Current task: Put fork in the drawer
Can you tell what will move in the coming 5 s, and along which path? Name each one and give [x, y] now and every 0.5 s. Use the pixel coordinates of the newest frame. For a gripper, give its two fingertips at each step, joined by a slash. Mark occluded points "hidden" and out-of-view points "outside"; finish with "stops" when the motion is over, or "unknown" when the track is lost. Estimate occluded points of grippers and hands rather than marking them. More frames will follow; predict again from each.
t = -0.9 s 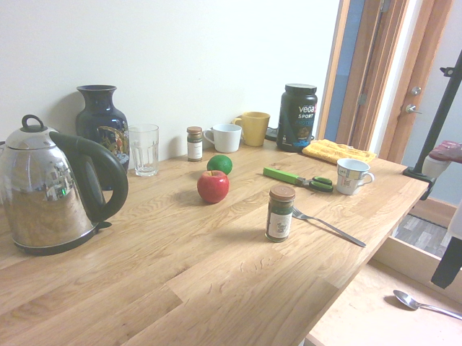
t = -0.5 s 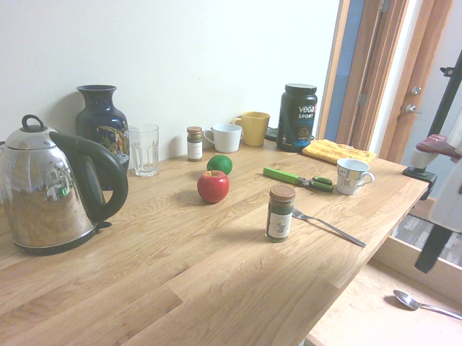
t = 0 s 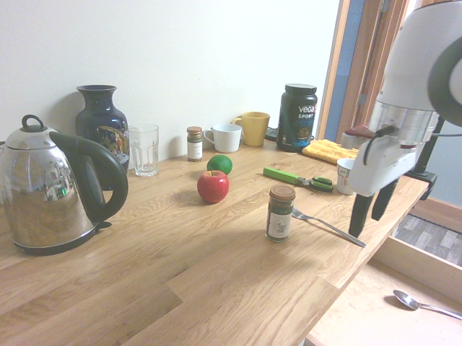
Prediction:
silver metal fork: [326, 225] [326, 225] [326, 225] [326, 225] [326, 225] [326, 225] [322, 224] [320, 217] [331, 200] [381, 235] [430, 269]
white gripper with black fingers: [354, 236]/[375, 219] [316, 226]/[340, 212] [307, 231]/[331, 217] [307, 231]/[330, 218] [314, 228]/[328, 221] [316, 225]/[322, 222] [313, 224]/[318, 221] [310, 217]/[315, 214] [322, 201]/[327, 198] [374, 236]/[378, 232] [425, 270]/[430, 266]

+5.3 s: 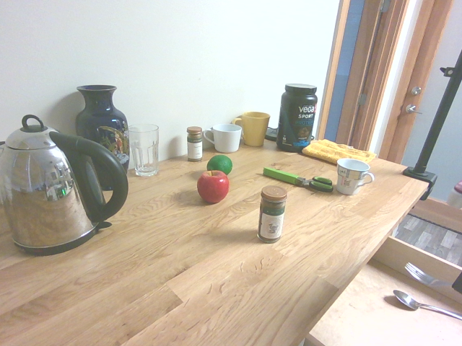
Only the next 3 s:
silver metal fork: [460, 290] [440, 322] [416, 336] [397, 340] [393, 344] [387, 345] [385, 345]
white gripper with black fingers: [456, 291]/[461, 287] [434, 322]/[438, 319] [409, 337]/[413, 334] [390, 341]/[394, 338] [385, 345]/[392, 342] [376, 345]/[392, 342] [370, 345]/[393, 340]

